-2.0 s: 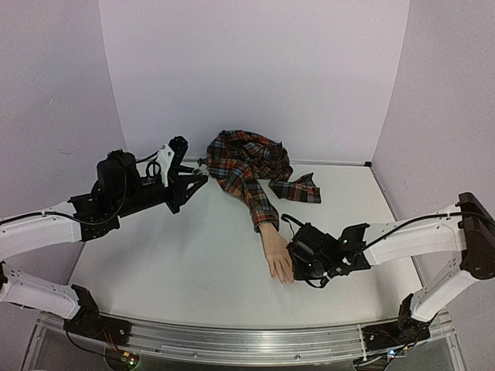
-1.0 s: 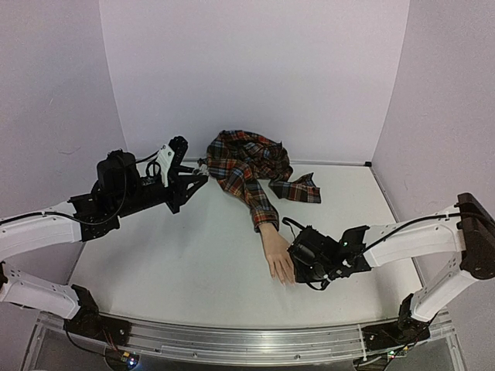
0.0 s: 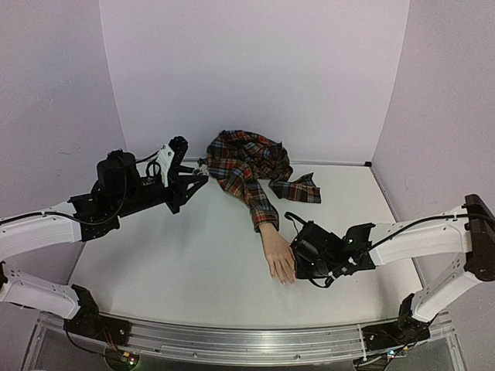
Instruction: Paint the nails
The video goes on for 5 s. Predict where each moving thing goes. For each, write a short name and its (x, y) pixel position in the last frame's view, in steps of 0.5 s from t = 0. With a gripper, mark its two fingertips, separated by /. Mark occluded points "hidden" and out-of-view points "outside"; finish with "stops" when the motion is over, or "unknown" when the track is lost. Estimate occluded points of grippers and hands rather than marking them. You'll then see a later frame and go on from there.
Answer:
clear nail polish bottle: (201, 171) (201, 171) (201, 171) (201, 171) (212, 185) (225, 206) (227, 210) (227, 210) (227, 212) (226, 215) (220, 211)
white nail polish brush cap: hidden hidden hidden hidden hidden (258, 197) (247, 191) (245, 192) (240, 198) (234, 204) (229, 204)
left gripper: (203, 171)/(208, 178) (203, 171)/(208, 178) (203, 171)/(208, 178) (203, 171)/(208, 178) (214, 183)/(218, 191) (227, 202)/(230, 213) (228, 206)/(231, 217) (229, 207)/(232, 219) (229, 208)/(232, 221) (227, 211)/(230, 223) (222, 207)/(227, 217)
right gripper: (298, 267)/(301, 262) (295, 268)/(298, 264) (295, 269)/(298, 264) (300, 267)/(303, 263) (304, 247)/(306, 241) (260, 204)/(259, 198) (240, 193)/(240, 188) (238, 193)/(238, 188) (232, 200)/(232, 195) (226, 206)/(227, 202) (220, 204)/(221, 199)

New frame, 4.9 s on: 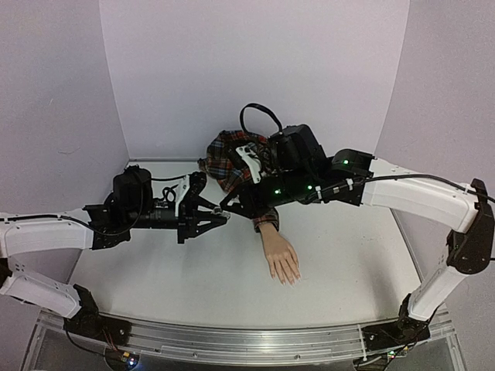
clear nail polish bottle: (221, 213) (214, 196) (217, 195) (222, 201) (227, 211) (227, 214) (224, 207) (219, 198) (219, 194) (214, 191) (224, 200)
white nail polish brush cap: (229, 204) hidden hidden (226, 189) (231, 199) (231, 202) (228, 195) (222, 188) hidden hidden (229, 189)
left gripper: (223, 209)/(227, 220) (214, 193)/(224, 199) (217, 192)/(224, 198) (224, 198)/(228, 207) (228, 209)/(230, 220) (228, 211)/(230, 222) (225, 204)/(229, 214) (220, 196)/(225, 204) (220, 192)/(229, 199) (213, 188)/(221, 194) (226, 198)/(230, 208)
right gripper: (221, 206)/(222, 202) (216, 189)/(214, 183) (214, 187)/(216, 181) (237, 206)/(237, 200) (231, 205)/(230, 199) (226, 205)/(225, 199) (224, 195)/(223, 189) (218, 186)/(218, 181) (220, 185)/(219, 180) (216, 184)/(214, 179) (243, 188)/(241, 182)

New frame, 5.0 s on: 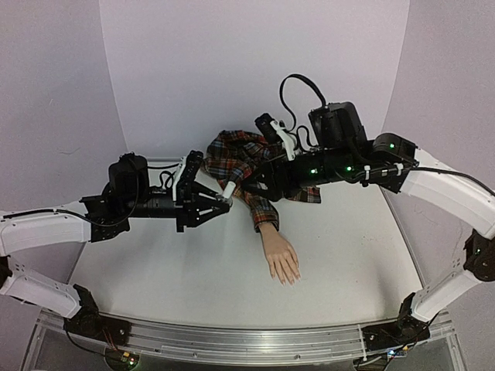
clear nail polish bottle: (224, 200) (227, 213) (228, 212) (224, 195) (218, 186) (230, 202) (237, 213) (236, 221) (235, 207) (226, 190) (231, 197)
white nail polish brush cap: (229, 189) (233, 202) (233, 200) (229, 185) hidden (242, 201) (241, 202) (239, 209) (241, 198) hidden (234, 187)
left gripper: (226, 198)/(230, 208) (227, 210)/(230, 223) (229, 208)/(231, 220) (225, 193)/(231, 201) (218, 184)/(227, 190) (230, 199)/(235, 208) (237, 210)/(240, 223) (237, 216)/(238, 227) (235, 204)/(240, 214) (227, 188)/(235, 196) (232, 195)/(238, 204)
right gripper: (243, 188)/(241, 182) (231, 213)/(229, 206) (227, 204)/(225, 199) (224, 187)/(224, 181) (220, 179)/(220, 173) (238, 188)/(237, 182) (246, 212)/(244, 206) (234, 213)/(231, 207) (233, 197)/(231, 192) (230, 180)/(230, 175) (243, 181)/(241, 176)

